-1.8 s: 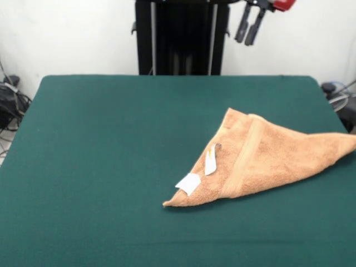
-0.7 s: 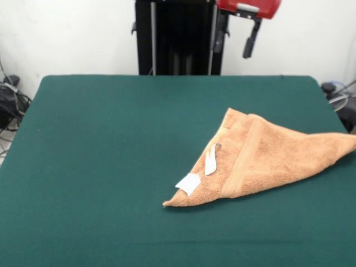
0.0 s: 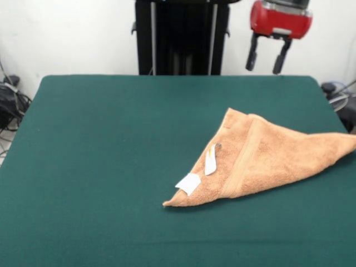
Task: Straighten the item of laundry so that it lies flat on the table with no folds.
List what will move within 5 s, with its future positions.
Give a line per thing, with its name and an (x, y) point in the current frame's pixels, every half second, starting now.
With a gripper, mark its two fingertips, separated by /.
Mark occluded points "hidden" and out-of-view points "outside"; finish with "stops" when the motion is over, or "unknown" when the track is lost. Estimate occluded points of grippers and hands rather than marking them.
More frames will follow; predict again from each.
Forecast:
orange towel: (257, 157) (257, 157) (257, 157) (257, 157) (257, 157) (257, 157) (257, 157) (257, 157) (260, 157) (268, 156) (272, 155)
gripper: (273, 72)/(254, 70) (277, 87)/(261, 85) (262, 103)/(248, 101) (245, 109)/(233, 105) (238, 114)/(226, 107) (227, 123)/(216, 116) (209, 133)/(195, 127) (208, 136)/(193, 131) (213, 135)/(197, 131) (237, 128)/(221, 124) (260, 112)/(245, 109)

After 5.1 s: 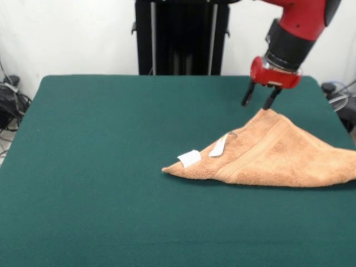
gripper: (262, 110)/(247, 108) (263, 107)/(248, 105) (256, 109)/(241, 106) (259, 110)/(245, 108) (271, 110)/(257, 108) (283, 108)/(269, 106) (286, 111)/(272, 109) (299, 124)/(283, 122) (302, 131)/(287, 129) (302, 129)/(287, 126) (300, 122)/(286, 117)

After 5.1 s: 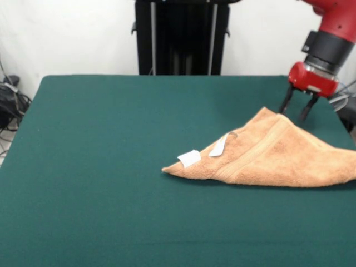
orange towel: (272, 155) (272, 155) (272, 155) (272, 155) (271, 154) (272, 155) (272, 155) (271, 156) (272, 158) (272, 163) (272, 170)
gripper: (298, 120)/(285, 116) (295, 120)/(281, 114) (279, 128)/(266, 121) (265, 132)/(252, 124) (259, 127)/(259, 127) (263, 130)/(263, 130) (264, 131)/(264, 131) (267, 143)/(267, 143) (279, 166)/(279, 166) (289, 189)/(289, 189) (296, 203)/(296, 203)

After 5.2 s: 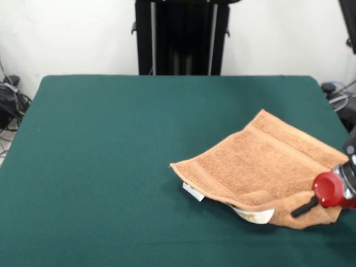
orange towel: (272, 174) (274, 179) (276, 181) (278, 179) (278, 178) (277, 179) (276, 183) (276, 186) (276, 187) (278, 189) (278, 191)
gripper: (299, 218)/(299, 218) (303, 232)/(303, 232) (308, 238)/(308, 238) (317, 235)/(317, 235) (321, 225)/(321, 225) (321, 225)/(321, 225) (318, 237)/(318, 237) (322, 245)/(322, 245) (324, 236)/(318, 238) (328, 236)/(311, 247) (336, 240)/(319, 251)

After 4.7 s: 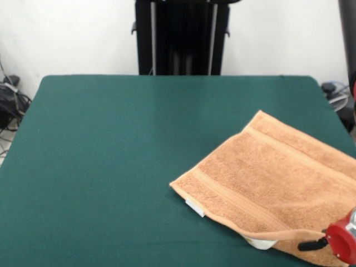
orange towel: (278, 190) (278, 191) (278, 191) (278, 191) (278, 191) (278, 191) (278, 191) (278, 190) (283, 205) (288, 215) (290, 220)
gripper: (328, 238)/(312, 249) (348, 250)/(331, 262) outside outside outside outside (347, 240)/(338, 261) (324, 232)/(315, 251) outside outside outside

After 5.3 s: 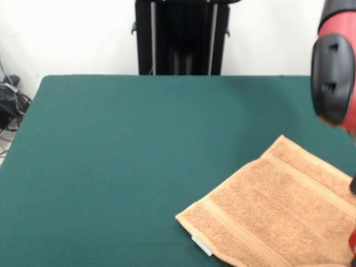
orange towel: (289, 219) (286, 215) (287, 216) (286, 216) (272, 207) (253, 198) (246, 194) (243, 191) (243, 191) (244, 192) (245, 194)
gripper: outside (350, 208)/(338, 218) (355, 217)/(336, 224) (351, 214)/(333, 222) (328, 201)/(311, 208) (285, 175)/(267, 173) (263, 163)/(246, 160) (253, 159)/(238, 155) (238, 145)/(223, 141) (239, 154)/(222, 150) (241, 157)/(223, 154)

